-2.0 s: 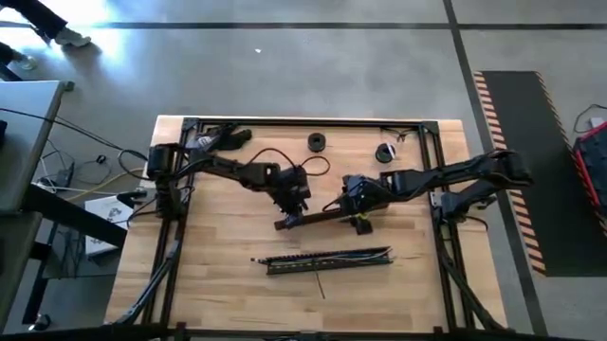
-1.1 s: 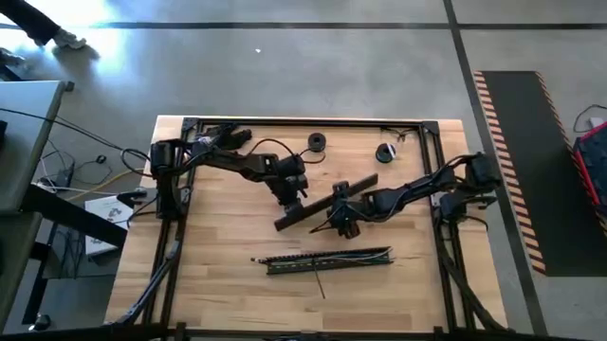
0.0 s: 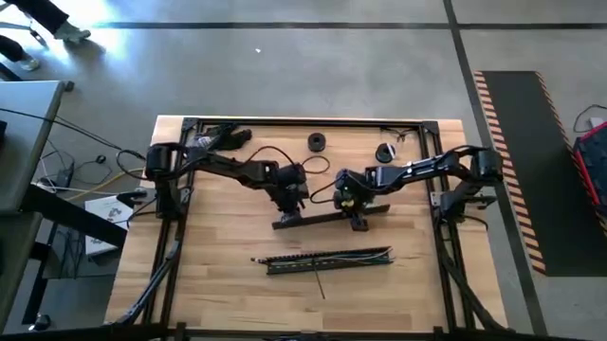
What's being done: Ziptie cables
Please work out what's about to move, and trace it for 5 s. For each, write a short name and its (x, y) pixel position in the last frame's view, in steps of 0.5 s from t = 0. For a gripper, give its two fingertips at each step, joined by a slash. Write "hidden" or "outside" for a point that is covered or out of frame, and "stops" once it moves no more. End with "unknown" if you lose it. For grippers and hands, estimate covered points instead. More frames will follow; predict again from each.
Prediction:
black cable duct cover: (331, 217) (332, 214) (333, 218) (332, 217) (332, 217) (332, 217) (332, 218) (335, 214) (336, 227) (333, 250) (328, 259)
left gripper: (286, 224)/(295, 221) (282, 215)/(289, 212) (284, 224)/(286, 213) (287, 227)/(289, 213) (288, 229)/(291, 213) (290, 231)/(293, 214) (291, 231)/(293, 214) (292, 230)/(292, 213) (293, 226)/(291, 213) (294, 227)/(292, 218) (289, 241)/(287, 233)
right gripper: (354, 218)/(352, 209) (355, 216)/(355, 208) (355, 216)/(355, 210) (351, 212)/(352, 205) (341, 206)/(344, 197) (336, 212)/(336, 203) (334, 226)/(334, 209) (337, 223)/(337, 206) (339, 235)/(338, 219) (335, 256)/(333, 241) (329, 267)/(327, 250)

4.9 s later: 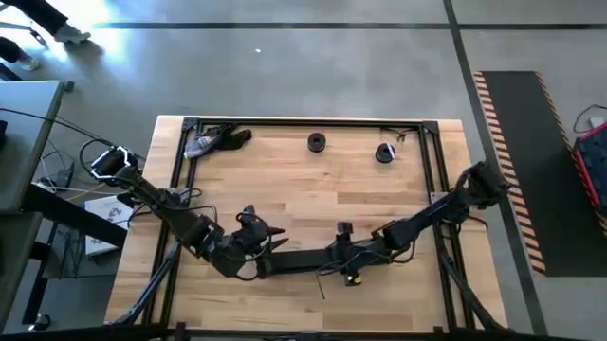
left gripper: (289, 239)/(286, 230) (288, 252)/(287, 243) (283, 263)/(288, 247) (281, 266)/(286, 250) (277, 271)/(279, 255) (278, 272)/(278, 256) (277, 275)/(276, 259) stops

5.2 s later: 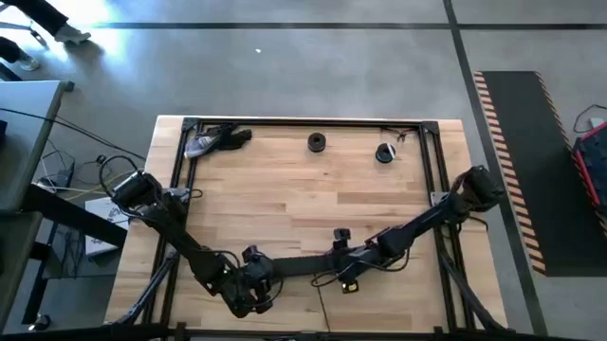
black cable duct cover: (327, 263) (327, 264) (326, 267) (326, 268) (326, 268) (326, 265) (326, 264) (326, 262) (325, 258) (322, 242) (324, 234)
right gripper: (327, 271)/(325, 254) (327, 272)/(325, 255) (328, 274)/(325, 257) (328, 276)/(325, 259) (328, 276)/(325, 259) (328, 272)/(325, 256) (329, 271)/(326, 255) (329, 269)/(326, 253) (331, 262)/(329, 247) (327, 246)/(326, 239) (325, 238)/(325, 230)

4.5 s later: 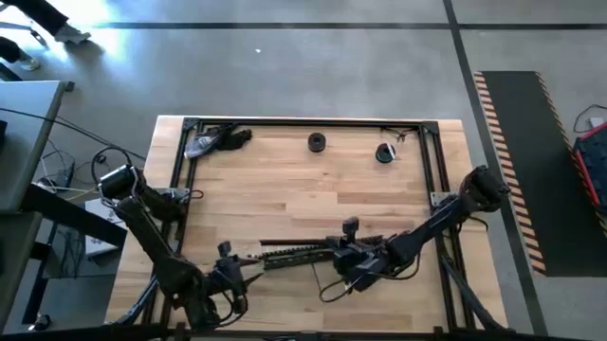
black cable duct cover: (322, 242) (324, 234) (325, 226) (326, 218) (327, 216) (327, 218) (325, 219) (324, 219) (324, 219) (330, 219) (333, 233)
left gripper: (264, 273)/(260, 260) (265, 269)/(264, 254) (266, 265)/(268, 248) (278, 249)/(277, 231) (285, 235)/(282, 221) (285, 232)/(282, 220) (285, 232)/(282, 220) (284, 233)/(281, 220) (282, 233)/(277, 219) (281, 229)/(275, 217) (277, 231)/(273, 217)
right gripper: (327, 246)/(326, 239) (325, 238)/(325, 230) (323, 230)/(323, 221) (326, 222)/(326, 214) (327, 220)/(326, 212) (324, 224)/(322, 213) (318, 227)/(317, 214) (314, 227)/(312, 214) (313, 227)/(312, 213) (316, 226)/(316, 211) (317, 240)/(318, 225)

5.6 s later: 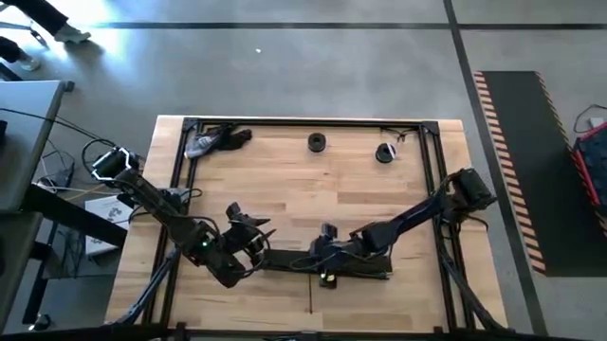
black cable duct cover: (327, 261) (324, 262) (324, 262) (331, 262) (339, 262) (341, 263) (343, 266) (332, 267) stops
left gripper: (276, 229)/(270, 219) (273, 240)/(267, 229) (276, 246)/(271, 235) (270, 257)/(266, 241) (265, 267)/(260, 248) (267, 271)/(263, 250) (277, 273)/(273, 252) (275, 273)/(271, 256) (275, 273)/(271, 256) (275, 273)/(271, 256) (268, 275)/(268, 254)

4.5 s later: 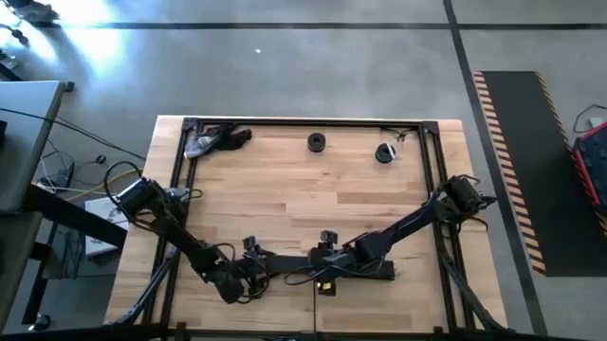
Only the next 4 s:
right gripper: (309, 274)/(310, 258) (309, 274)/(310, 258) (311, 276)/(312, 260) (311, 274)/(312, 258) (312, 270)/(312, 254) (337, 263)/(335, 246) (371, 259)/(367, 244) (383, 257)/(378, 245) (376, 261)/(373, 250)

